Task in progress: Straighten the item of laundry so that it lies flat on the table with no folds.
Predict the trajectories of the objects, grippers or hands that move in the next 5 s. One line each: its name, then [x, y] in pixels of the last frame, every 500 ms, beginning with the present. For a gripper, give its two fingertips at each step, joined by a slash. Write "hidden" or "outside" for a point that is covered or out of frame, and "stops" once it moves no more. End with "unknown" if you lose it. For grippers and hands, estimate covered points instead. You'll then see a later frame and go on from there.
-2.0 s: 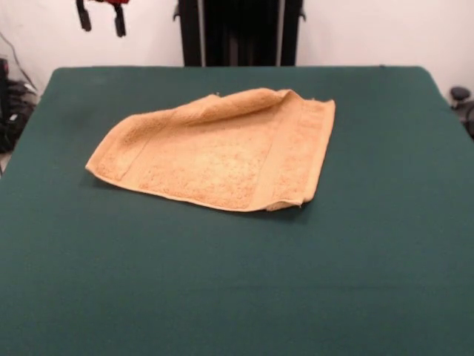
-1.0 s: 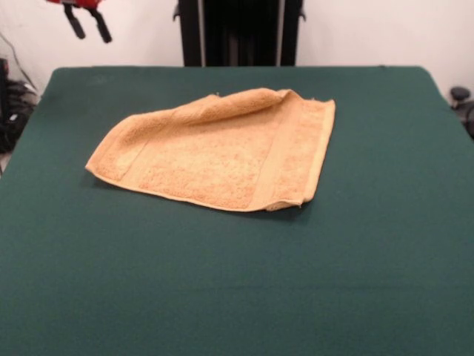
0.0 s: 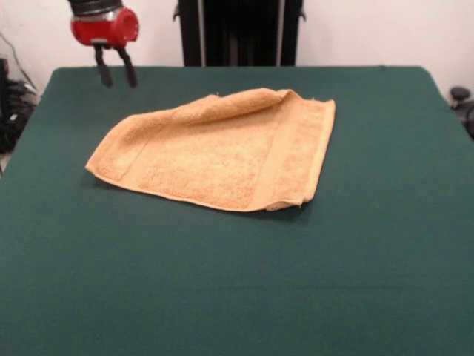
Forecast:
gripper: [137, 88]/[120, 87] [179, 87]/[161, 88] [206, 72]/[189, 74] [229, 73]/[212, 76] [249, 76]/[233, 80] [259, 89]/[242, 95] [244, 105]/[224, 111] [239, 107]/[218, 113] [237, 107]/[218, 113] [236, 107]/[217, 113] [234, 104]/[215, 109]

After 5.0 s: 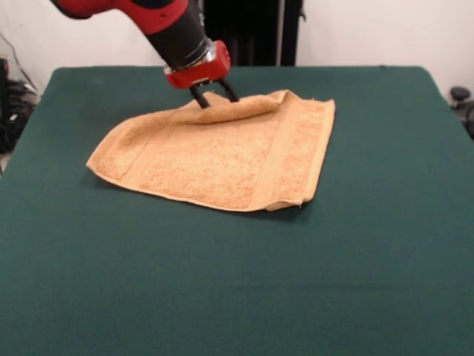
gripper: [235, 105]/[215, 110] [229, 101]/[209, 105] [217, 97]/[197, 101] [215, 97]/[195, 100] [205, 93]/[185, 95] [190, 87]/[172, 88] [186, 84]/[167, 85] [182, 85]/[163, 85] [178, 86]/[159, 86] [173, 90]/[154, 90] [173, 90]/[154, 90]

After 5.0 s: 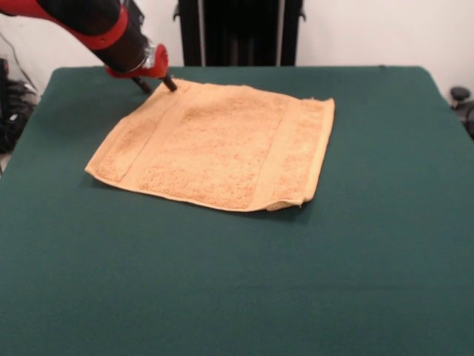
gripper: [173, 90]/[154, 90] [166, 90]/[159, 90] [162, 91]/[162, 91] [163, 91]/[163, 91] [174, 92]/[157, 92] [170, 93]/[156, 92] stops

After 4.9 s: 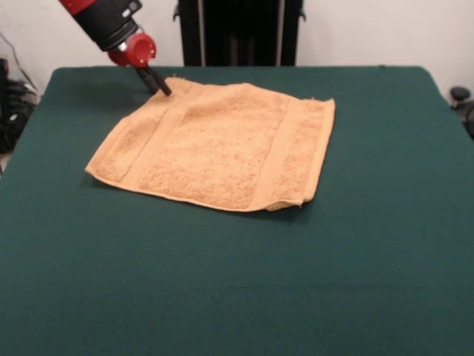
orange towel: [218, 144] [218, 144] [218, 144] [224, 143] [233, 138] [236, 130] [235, 119] stops
gripper: [169, 94]/[160, 93] [169, 97]/[169, 97] [170, 97]/[170, 97] [174, 97]/[174, 97] [220, 89]/[220, 89] [209, 80]/[209, 80] [209, 59]/[209, 59] [211, 53]/[209, 52] [212, 62]/[196, 54] [206, 82]/[189, 73] [184, 115]/[167, 105]

